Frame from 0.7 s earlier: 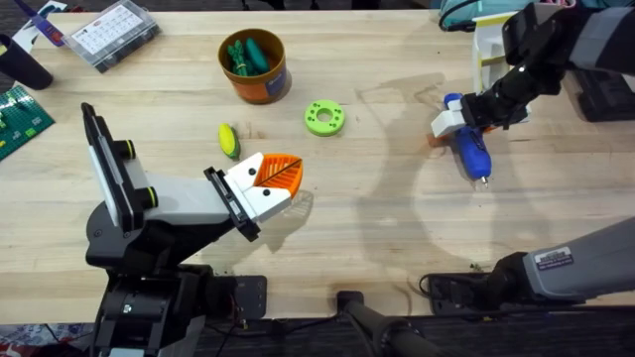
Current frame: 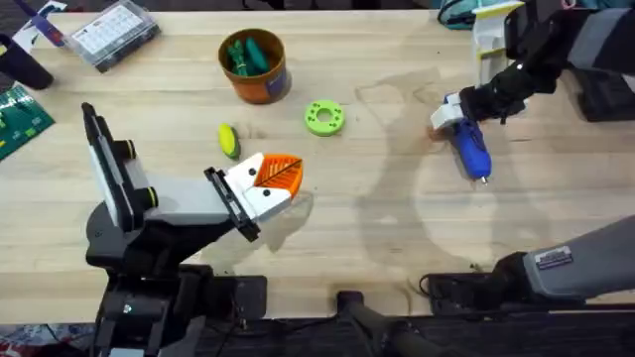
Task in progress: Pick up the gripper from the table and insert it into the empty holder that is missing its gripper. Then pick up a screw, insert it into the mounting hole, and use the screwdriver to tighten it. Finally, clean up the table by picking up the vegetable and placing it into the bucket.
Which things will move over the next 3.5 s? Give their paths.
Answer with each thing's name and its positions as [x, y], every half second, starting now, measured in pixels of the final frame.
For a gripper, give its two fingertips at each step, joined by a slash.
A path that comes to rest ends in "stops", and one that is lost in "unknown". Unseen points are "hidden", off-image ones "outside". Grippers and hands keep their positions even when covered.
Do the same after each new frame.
blue electric screwdriver: [469, 139] [469, 139] [470, 136] [470, 132] [477, 115] [494, 81] [505, 50] [502, 34]
right gripper: [436, 132]/[470, 127] [440, 129]/[466, 125] [443, 124]/[466, 120] [447, 117]/[468, 114] [456, 97]/[477, 95] [475, 58]/[498, 56] [488, 35]/[512, 34] outside

